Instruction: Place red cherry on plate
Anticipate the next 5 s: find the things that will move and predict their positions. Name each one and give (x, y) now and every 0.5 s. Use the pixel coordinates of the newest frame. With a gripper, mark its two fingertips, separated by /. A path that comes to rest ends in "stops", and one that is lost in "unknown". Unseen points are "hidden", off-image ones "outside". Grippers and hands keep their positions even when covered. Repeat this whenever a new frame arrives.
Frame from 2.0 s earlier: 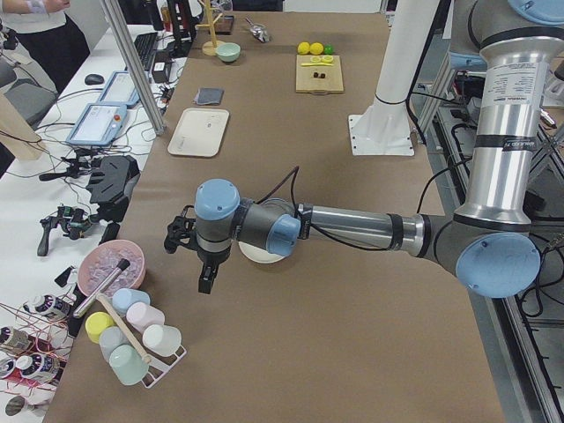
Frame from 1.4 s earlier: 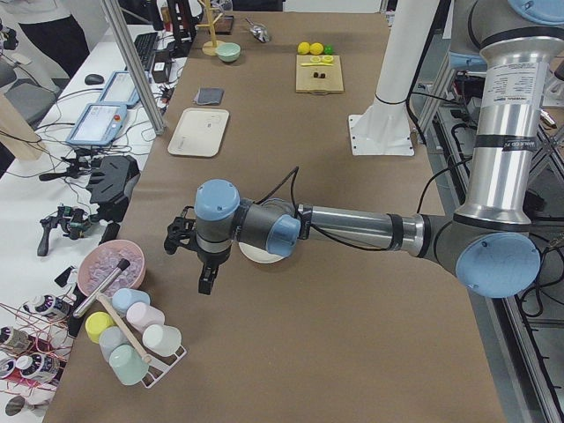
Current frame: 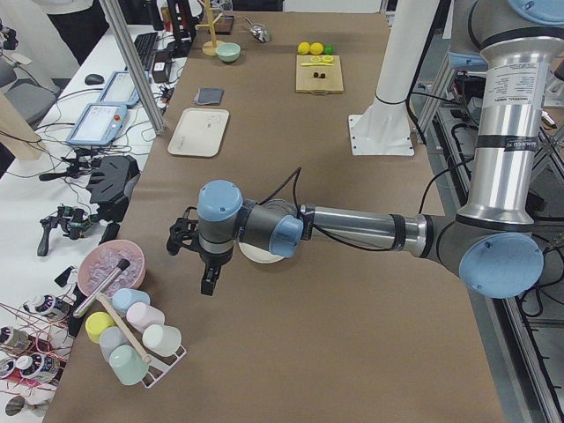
round cream plate: (266, 241) (266, 241) (266, 241) (266, 241) (267, 238) (268, 236) (270, 234) (271, 233) (265, 220) (252, 197) (249, 169)
robot's left gripper: (210, 290)/(220, 260) (210, 290)/(220, 260) (213, 261)/(222, 233) (231, 251)/(238, 226) (245, 273)/(253, 250) (254, 274)/(262, 253) (257, 270)/(265, 250) (261, 261)/(262, 259) (265, 255)/(265, 254) (240, 226)/(241, 225) (241, 180)/(241, 179)

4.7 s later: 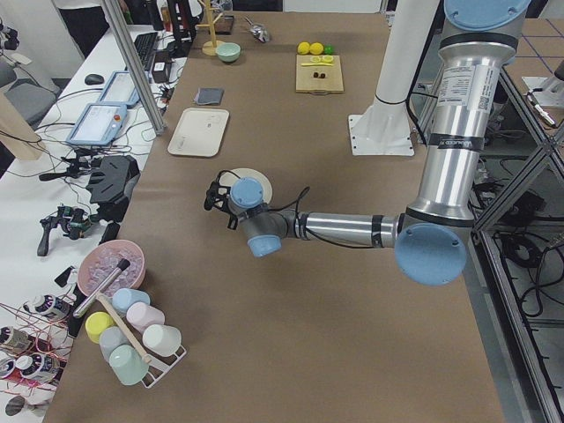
round cream plate: (246, 188) (251, 156) (267, 134) (282, 128) stops
robot's left gripper: (234, 206)/(234, 205) (250, 162)/(250, 161) (273, 140)/(273, 139) (282, 144)/(282, 143) (283, 145)/(283, 143) (272, 149)/(274, 134) (257, 154)/(259, 136) (246, 159)/(249, 142) (243, 166)/(247, 148) stops
robot's right gripper: outside outside outside (279, 2)/outside (267, 20)/(270, 15) (267, 46)/(271, 40) (286, 56)/(289, 50) (301, 66)/(302, 59) (311, 74)/(312, 66) (315, 76)/(316, 70) (315, 74)/(316, 72)

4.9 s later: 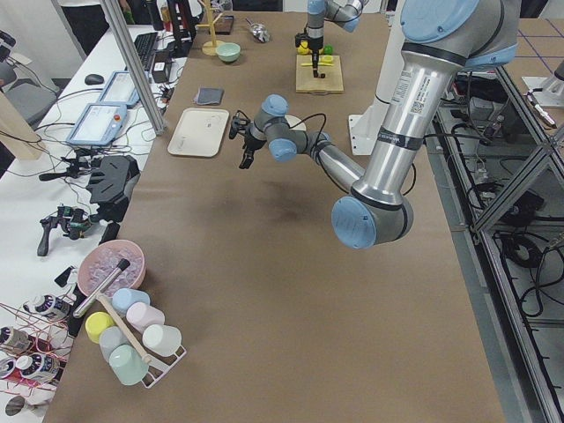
pair of dark red cherries: (319, 75) (312, 81) (304, 86) (289, 103) (281, 117) (283, 125) (282, 129) stops
robot's left gripper: (242, 168)/(245, 150) (241, 168)/(244, 150) (233, 185)/(238, 168) (227, 213)/(234, 196) (223, 236)/(230, 218) (223, 242)/(229, 223) (223, 243)/(229, 224) (224, 245)/(231, 225) (221, 260)/(230, 237) (212, 294)/(225, 267) (221, 309)/(232, 279)
robot's right gripper: (315, 75)/(316, 72) (314, 72)/(314, 72) (303, 80)/(303, 80) (282, 100)/(282, 100) (275, 114)/(275, 114) (279, 122)/(279, 122) (277, 128)/(278, 122) (274, 96)/(277, 87) (269, 54)/(270, 45) (276, 22)/(275, 14) (285, 10)/(285, 2)

